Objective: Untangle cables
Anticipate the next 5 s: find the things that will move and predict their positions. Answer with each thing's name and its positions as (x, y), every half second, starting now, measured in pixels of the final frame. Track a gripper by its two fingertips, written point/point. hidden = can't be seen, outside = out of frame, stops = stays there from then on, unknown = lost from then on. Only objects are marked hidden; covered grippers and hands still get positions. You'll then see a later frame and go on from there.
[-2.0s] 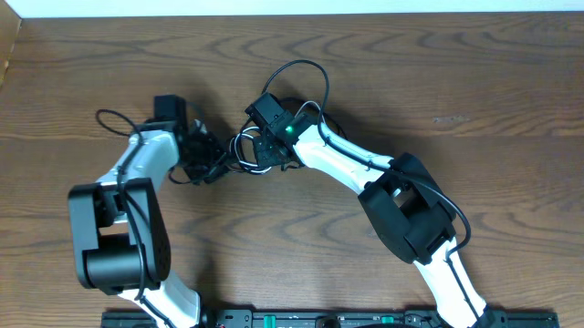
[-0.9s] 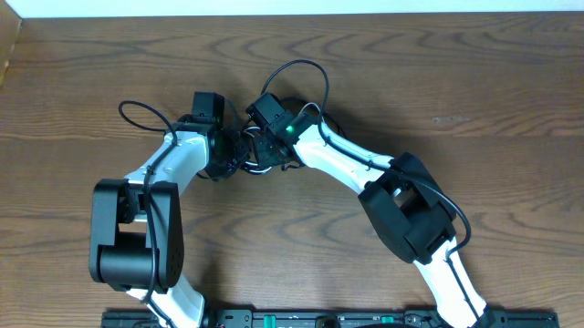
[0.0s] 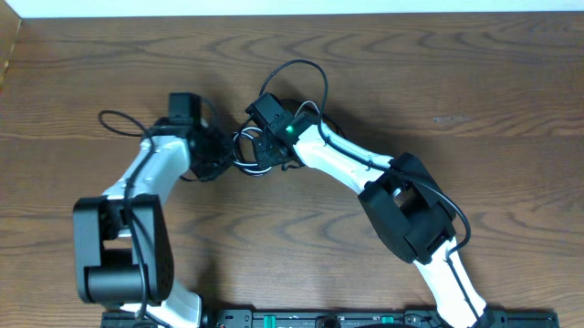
white cable: (259, 149) (249, 152) (247, 152) (247, 152) (247, 152) (247, 152) (247, 152) (248, 152) (246, 153) (239, 154) (234, 157)
black cable with large USB plug: (286, 138) (272, 146) (270, 147) (270, 147) (270, 147) (270, 147) (270, 147) (270, 147) (268, 148) (264, 150) (262, 152)
black cable with small plugs: (257, 151) (246, 154) (243, 155) (243, 155) (243, 155) (243, 155) (243, 155) (244, 154) (243, 154) (237, 155) (233, 157)
robot's left gripper: (232, 159)/(233, 158) (206, 165)/(207, 164) (198, 179)/(204, 168) (220, 176)/(229, 164) (231, 180)/(243, 168) (230, 179)/(242, 167) (229, 178)/(241, 167) (234, 176)/(236, 174) (228, 167)/(229, 166) (205, 160)/(205, 158) (180, 159)/(181, 157)

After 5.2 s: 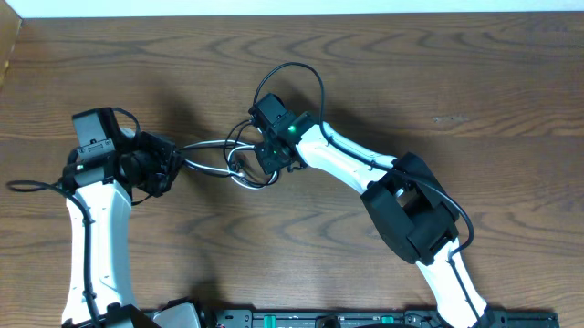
white cable: (232, 159) (233, 155) (231, 161) (230, 160) (229, 150) (229, 140) (238, 139) (253, 152) (248, 156) (237, 157) (226, 158)
black cable with large USB plug: (262, 153) (262, 152) (256, 157) (253, 157) (255, 151) (260, 144) (272, 141) (286, 153) (286, 156) (278, 156) (270, 157)
black cable with small plugs: (232, 158) (232, 154) (230, 156) (229, 153) (230, 143) (231, 135) (240, 134) (254, 150) (249, 156) (239, 156) (231, 157)
robot's left gripper: (183, 156)/(184, 155) (188, 140)/(189, 138) (187, 139)/(187, 137) (195, 125)/(196, 123) (200, 108)/(200, 107) (205, 107)/(206, 106) (219, 110)/(220, 109) (230, 124)/(230, 123) (216, 124)/(215, 122) (204, 129)/(203, 128) (192, 140)/(192, 139)
robot's right gripper: (271, 158)/(271, 158) (270, 157)/(270, 157) (255, 167)/(255, 167) (258, 168)/(258, 168) (255, 170)/(266, 162) (252, 168)/(273, 156) (269, 153)/(290, 148) (263, 156)/(281, 153) (261, 162)/(271, 155) (252, 175)/(261, 163) (247, 186)/(258, 170)

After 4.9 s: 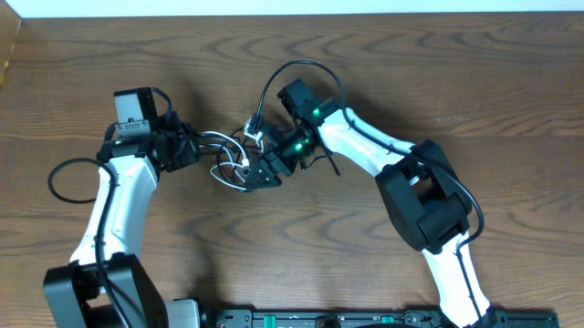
white cable: (227, 158) (223, 161) (214, 163) (208, 173) (207, 179) (223, 176) (238, 178) (245, 177) stops
black cable with large USB plug: (271, 156) (265, 163) (256, 164) (256, 164) (257, 163) (264, 157) (278, 151) (287, 148) stops
black cable with small plugs: (232, 156) (229, 163) (220, 165) (215, 170) (214, 174) (226, 169) (238, 162) (245, 159) stops
robot's left gripper: (194, 138)/(193, 136) (183, 150)/(183, 148) (165, 168)/(164, 166) (154, 185)/(152, 181) (150, 193)/(144, 170) (180, 157)/(190, 131) (217, 168)/(236, 153) (223, 170)/(244, 160) (264, 167)/(284, 163) (282, 175)/(298, 172) (282, 170)/(283, 170)
robot's right gripper: (247, 186)/(257, 170) (250, 185)/(263, 170) (261, 174)/(269, 167) (265, 169)/(273, 163) (282, 156)/(292, 151) (295, 149)/(310, 142) (317, 141)/(340, 135) (333, 140)/(355, 136) (328, 143)/(343, 140) (328, 143)/(341, 141) (329, 143)/(337, 141)

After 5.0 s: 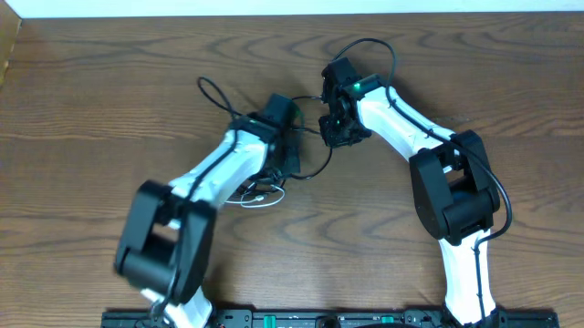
white cable: (247, 179) (247, 184) (246, 189) (247, 190) (247, 190) (249, 192) (251, 195) (252, 200) (251, 206) stops
black cable with large USB plug: (288, 149) (286, 152) (284, 155) (285, 156) (285, 157) (286, 157) (286, 157) (287, 160) (288, 166) (288, 167) (287, 171)
black cable with small plugs: (247, 159) (248, 162) (248, 164) (248, 164) (248, 164) (248, 165) (249, 167) (248, 172) (248, 177) stops
robot's left gripper: (282, 170)/(283, 170) (263, 166)/(265, 166) (243, 187)/(255, 184) (237, 185)/(250, 183) (258, 183)/(268, 182) (266, 196)/(276, 195) (269, 199)/(275, 199) (268, 213)/(270, 213) (265, 222)/(267, 222) (269, 224)/(271, 224) (270, 223)/(271, 223)
robot's right gripper: (329, 143)/(337, 141) (327, 143)/(337, 142) (321, 144)/(339, 141) (319, 149)/(336, 147) (309, 158)/(323, 154) (310, 157)/(323, 154) (310, 157)/(323, 154) (316, 156)/(328, 155) (327, 162)/(345, 157) (321, 174)/(342, 163) (322, 187)/(342, 177)

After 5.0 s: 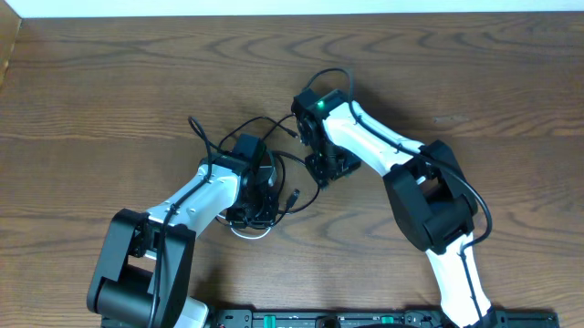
white cable: (248, 208) (248, 208) (252, 206) (257, 203) (263, 200) (278, 183) (286, 178) (285, 177) (280, 177) (265, 167) (259, 155)
black cable with large USB plug: (287, 171) (287, 171) (297, 167) (316, 160) (334, 153) (353, 150) (362, 151) (366, 153) (369, 155) (393, 155) (429, 148)
black cable with small plugs: (247, 179) (247, 179) (248, 177) (250, 175) (252, 173) (262, 162) (266, 161) (266, 160) (265, 160) (254, 153) (247, 146)
robot's left gripper: (270, 223)/(271, 223) (270, 223)/(272, 223) (270, 222)/(272, 222) (273, 217)/(275, 217) (260, 216)/(264, 216) (249, 176)/(257, 176) (238, 168)/(248, 166) (246, 178)/(257, 177) (236, 177)/(237, 177) (213, 168)/(214, 168) (210, 158)/(211, 157)
robot's right gripper: (322, 187)/(342, 177) (318, 185)/(338, 175) (318, 182)/(337, 171) (353, 151)/(373, 143) (394, 136)/(416, 132) (426, 136)/(450, 135) (450, 140)/(453, 140) (450, 140)/(452, 140) (458, 143)/(458, 143) (506, 155)/(506, 155) (553, 180)/(553, 180)

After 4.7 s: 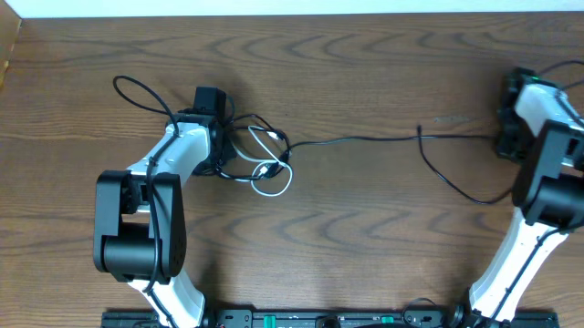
white cable: (260, 162) (258, 149) stops
black cable with large USB plug: (406, 155) (443, 143) (433, 136) (426, 131) (429, 131) (431, 131) (435, 132) (442, 134) (450, 137) (457, 138) (465, 139)
robot's left gripper: (211, 162)/(212, 161) (209, 158)/(210, 157) (207, 155)/(209, 155) (199, 158)/(217, 150) stops
robot's right gripper: (532, 167)/(532, 167) (556, 181)/(556, 181) (507, 167)/(518, 170) (456, 135)/(482, 141) (370, 118)/(388, 118) (333, 149)/(339, 147) (360, 153)/(377, 149) (381, 150)/(417, 144) (398, 142)/(440, 140) (393, 123)/(424, 125) (413, 123)/(413, 123)

